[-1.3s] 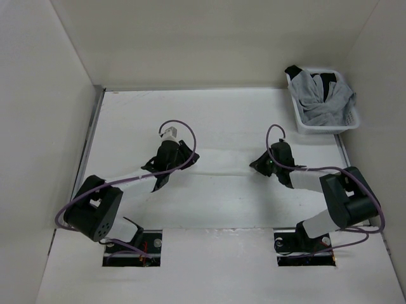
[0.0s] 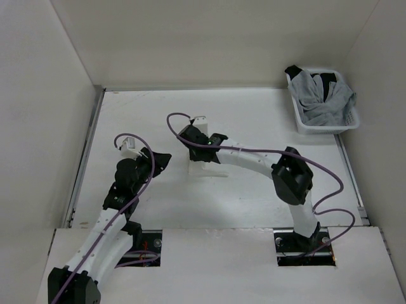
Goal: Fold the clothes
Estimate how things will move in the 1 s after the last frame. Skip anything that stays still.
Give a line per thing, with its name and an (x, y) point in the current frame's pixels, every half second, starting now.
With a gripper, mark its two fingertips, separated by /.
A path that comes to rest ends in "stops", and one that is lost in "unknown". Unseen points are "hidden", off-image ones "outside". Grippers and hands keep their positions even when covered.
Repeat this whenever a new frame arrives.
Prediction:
robot's left gripper: (165, 157)/(169, 154) (184, 165)/(188, 163) (181, 160)/(186, 157)
robot's right gripper: (197, 154)/(198, 154) (209, 157)/(209, 157) (227, 159)/(227, 159)

